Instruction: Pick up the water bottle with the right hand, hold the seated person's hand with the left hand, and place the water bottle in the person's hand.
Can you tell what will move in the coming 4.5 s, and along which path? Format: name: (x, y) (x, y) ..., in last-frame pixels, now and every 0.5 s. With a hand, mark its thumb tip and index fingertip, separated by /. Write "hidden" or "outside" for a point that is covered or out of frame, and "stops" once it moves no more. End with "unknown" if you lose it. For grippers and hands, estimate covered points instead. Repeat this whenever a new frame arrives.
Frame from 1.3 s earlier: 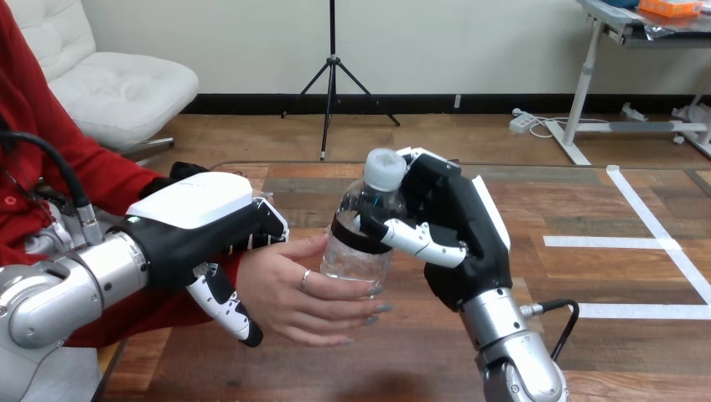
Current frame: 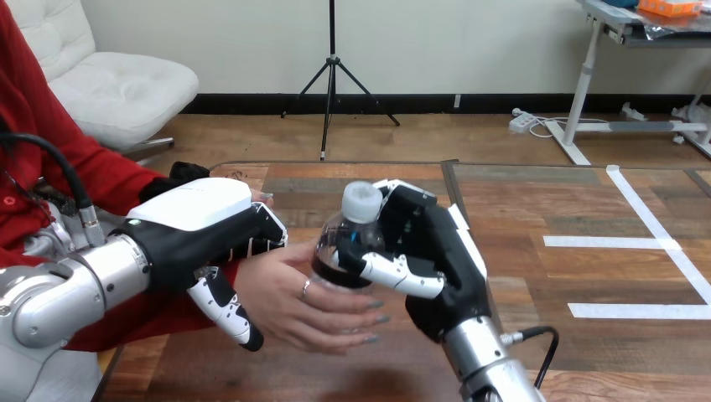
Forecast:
clear water bottle with black band: (345, 263) (347, 276) (347, 274) (346, 271) (345, 269) (345, 268) (344, 264) (341, 256) (339, 247) (338, 247)
left robot hand: (256, 344)/(282, 243) (259, 347)/(287, 248) (263, 346)/(289, 247) (265, 345)/(290, 247) (268, 346)/(292, 247) (270, 347)/(295, 246) (273, 346)/(303, 241) (277, 344)/(313, 228) (285, 341)/(319, 210) (292, 335)/(325, 191)
right robot hand: (338, 257)/(354, 208) (340, 267)/(358, 223) (341, 264)/(358, 221) (341, 260)/(357, 217) (340, 260)/(357, 217) (339, 260)/(357, 215) (338, 260)/(354, 209) (345, 253)/(348, 195) (363, 234)/(347, 173) (382, 213)/(351, 143)
person's hand with ring: (323, 247)/(381, 302) (328, 254)/(380, 311) (328, 254)/(379, 307) (327, 253)/(379, 301) (327, 252)/(379, 299) (326, 251)/(379, 298) (324, 245)/(377, 293) (318, 233)/(374, 283) (313, 226)/(370, 273) (311, 228)/(366, 272)

